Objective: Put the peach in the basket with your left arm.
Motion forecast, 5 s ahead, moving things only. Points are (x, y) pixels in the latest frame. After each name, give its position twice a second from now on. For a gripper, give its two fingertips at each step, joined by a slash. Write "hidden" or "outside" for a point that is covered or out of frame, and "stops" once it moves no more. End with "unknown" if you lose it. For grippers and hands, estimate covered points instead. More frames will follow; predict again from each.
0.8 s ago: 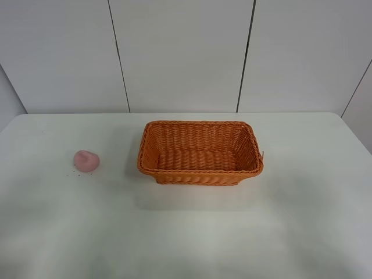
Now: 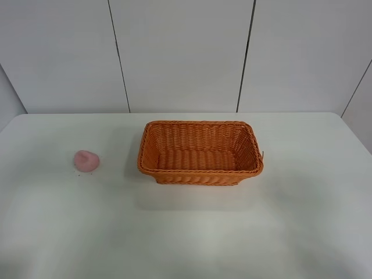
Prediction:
pink peach: (87, 161) (87, 161) (87, 161) (87, 161) (87, 161) (86, 161) (80, 146) (95, 119) (176, 131) (191, 151) (190, 157)
black robot gripper: outside outside (61, 142)/(90, 141) (70, 156)/(97, 155) (72, 159)/(98, 158) (74, 160)/(94, 161) (71, 143)/(83, 146) (86, 115)/(97, 119) (170, 127)/(178, 132) (182, 149)/(202, 154) (149, 122)/(173, 127)

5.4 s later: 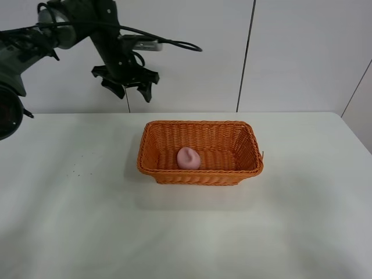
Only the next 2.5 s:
black robot gripper: (122, 99)/(148, 102) (69, 97)/(96, 97) (42, 106)/(75, 105) outside outside outside

